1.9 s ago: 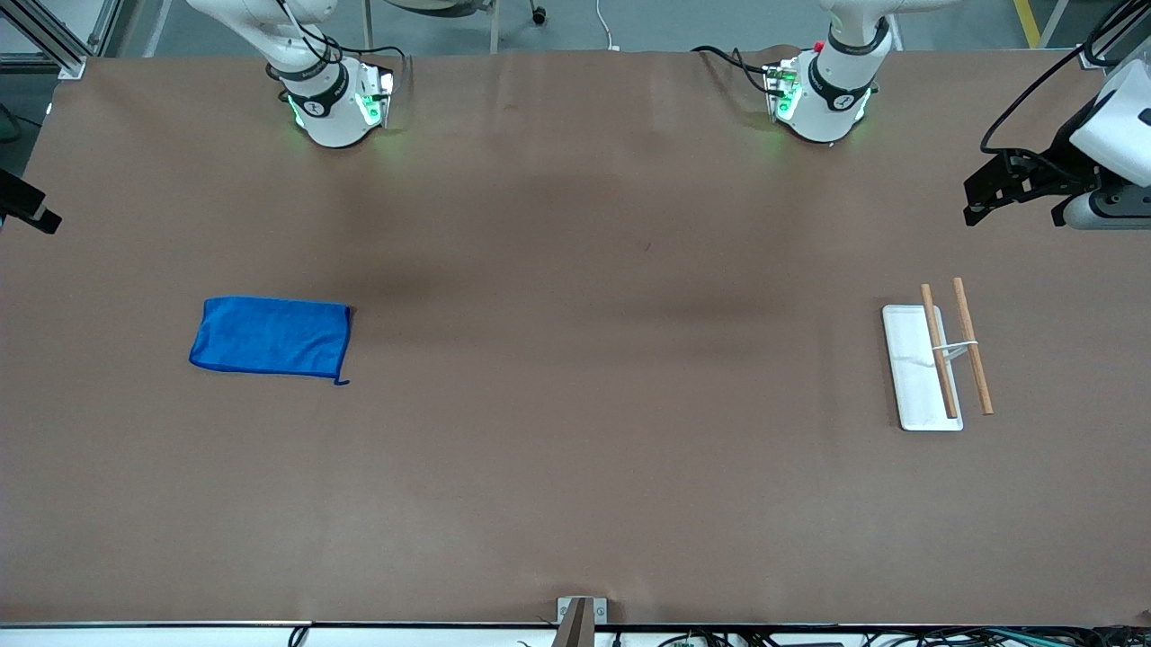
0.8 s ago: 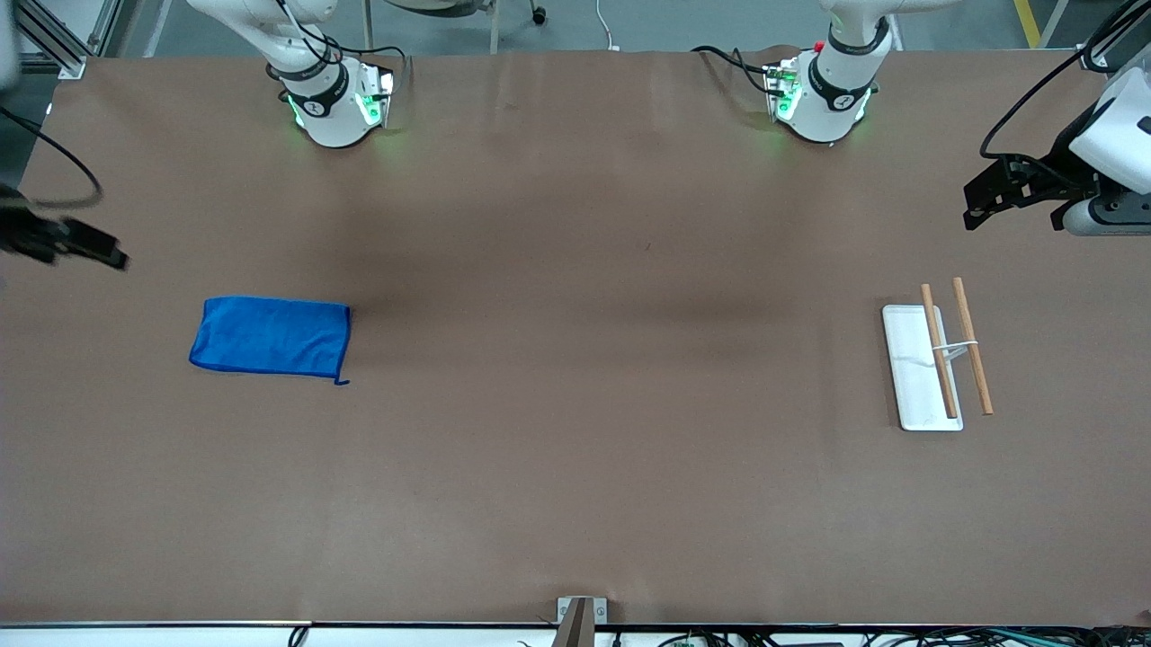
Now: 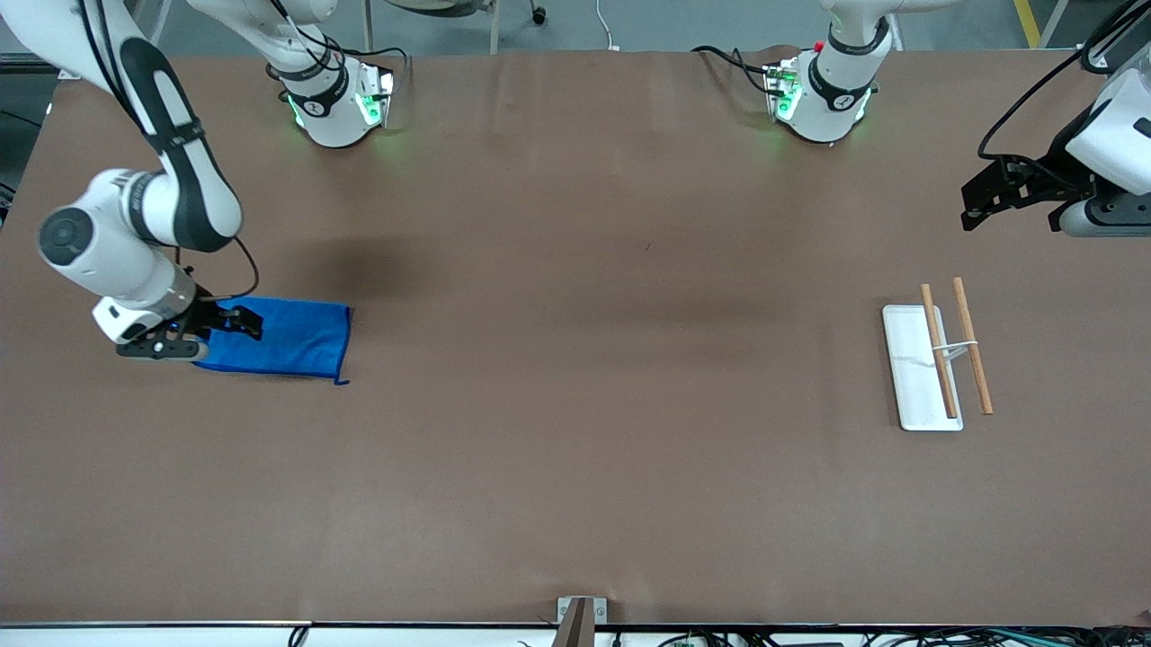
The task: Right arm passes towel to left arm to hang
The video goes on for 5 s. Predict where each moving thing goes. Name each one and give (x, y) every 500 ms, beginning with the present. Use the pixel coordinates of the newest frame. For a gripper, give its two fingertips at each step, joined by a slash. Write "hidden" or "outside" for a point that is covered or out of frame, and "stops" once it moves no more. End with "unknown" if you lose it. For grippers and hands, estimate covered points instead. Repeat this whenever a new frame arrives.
blue towel: (272, 336) (272, 337) (273, 337) (273, 337) (273, 335) (346, 329) (470, 298) (555, 252) (613, 215) (634, 204) (639, 203)
robot's left gripper: (967, 225)/(1047, 226) (967, 225)/(1047, 226) (967, 225)/(1047, 226) (968, 226)/(1048, 226) (967, 225)/(1047, 228) (923, 218)/(999, 231) (817, 211)/(879, 238) (728, 242)/(765, 266) (690, 259)/(704, 274) (693, 260)/(685, 274) (733, 255)/(706, 282)
robot's right gripper: (206, 335)/(254, 336) (237, 339)/(280, 338) (249, 333)/(283, 332) (264, 334)/(268, 334) (243, 327)/(245, 327) (327, 322)/(329, 322) (460, 288)/(461, 288) (558, 234)/(559, 233) (618, 197)/(618, 196) (638, 184)/(639, 183) (638, 187)/(639, 186)

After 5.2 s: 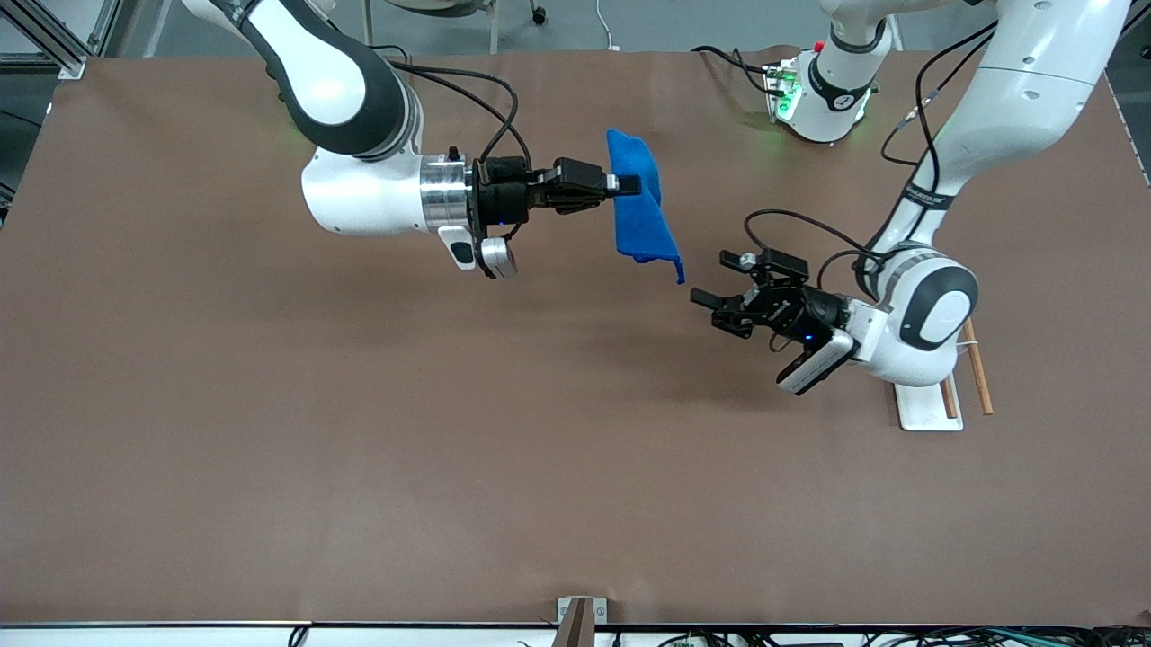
blue towel: (640, 203) (641, 203) (641, 203) (643, 204) (644, 214) (658, 250) (737, 294) (842, 324) (899, 336) (935, 342) (953, 342)
robot's left gripper: (718, 257)/(690, 292) (675, 254)/(653, 289) (678, 231)/(658, 259) (677, 237)/(668, 249) (688, 241)/(687, 243) (718, 245)/(717, 247) (791, 266)/(792, 267) (861, 291)/(863, 292) (947, 295)/(950, 295) (995, 303)/(998, 303) (1048, 306)/(1051, 307)
robot's right gripper: (642, 185)/(642, 184) (643, 187)/(644, 186) (643, 188)/(644, 187) (643, 188)/(644, 187) (643, 189)/(644, 188) (575, 254)/(585, 238) (423, 337)/(451, 324) (281, 368)/(328, 363) (128, 342)/(190, 344) (10, 227)/(84, 241) outside/(48, 197)

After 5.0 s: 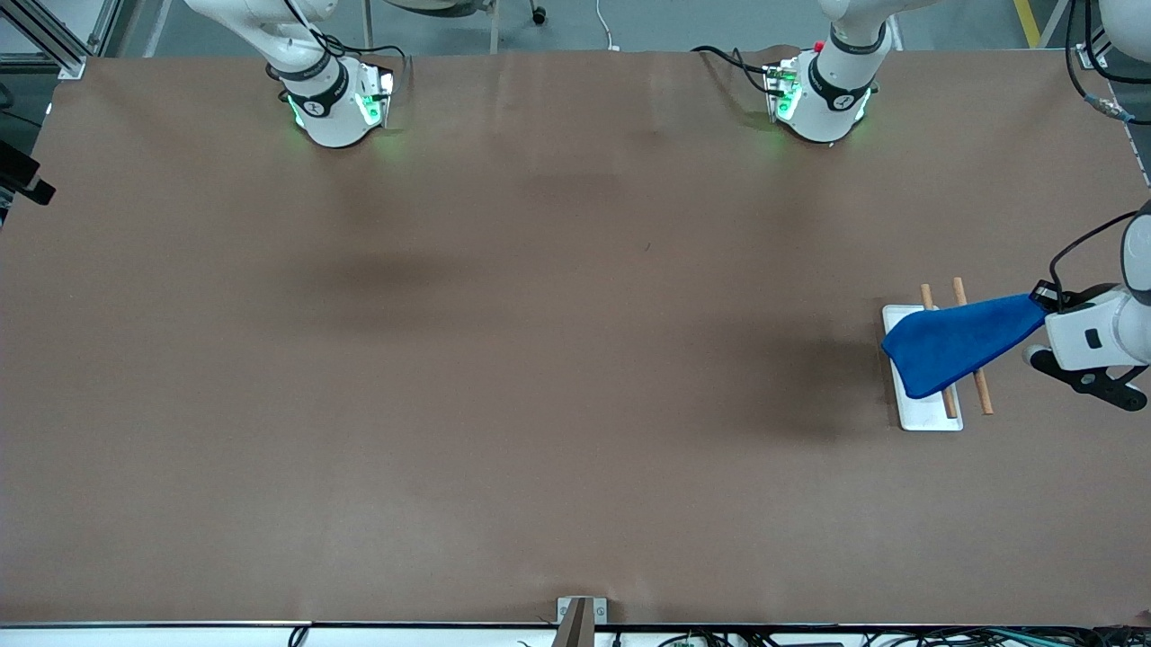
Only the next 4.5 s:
robot's left gripper: (1047, 306)/(1050, 307) (1060, 333)/(1062, 335) (1070, 356)/(1072, 358) (1051, 359)/(1071, 371) (1050, 359)/(1111, 393) (1073, 336)/outside (1032, 267)/(1120, 284) (961, 227)/(1049, 238) (939, 197)/(1024, 205) (939, 184)/(1022, 190)
robot's right gripper: outside/(48, 197) (0, 203)/(76, 216) outside/(61, 209) stops

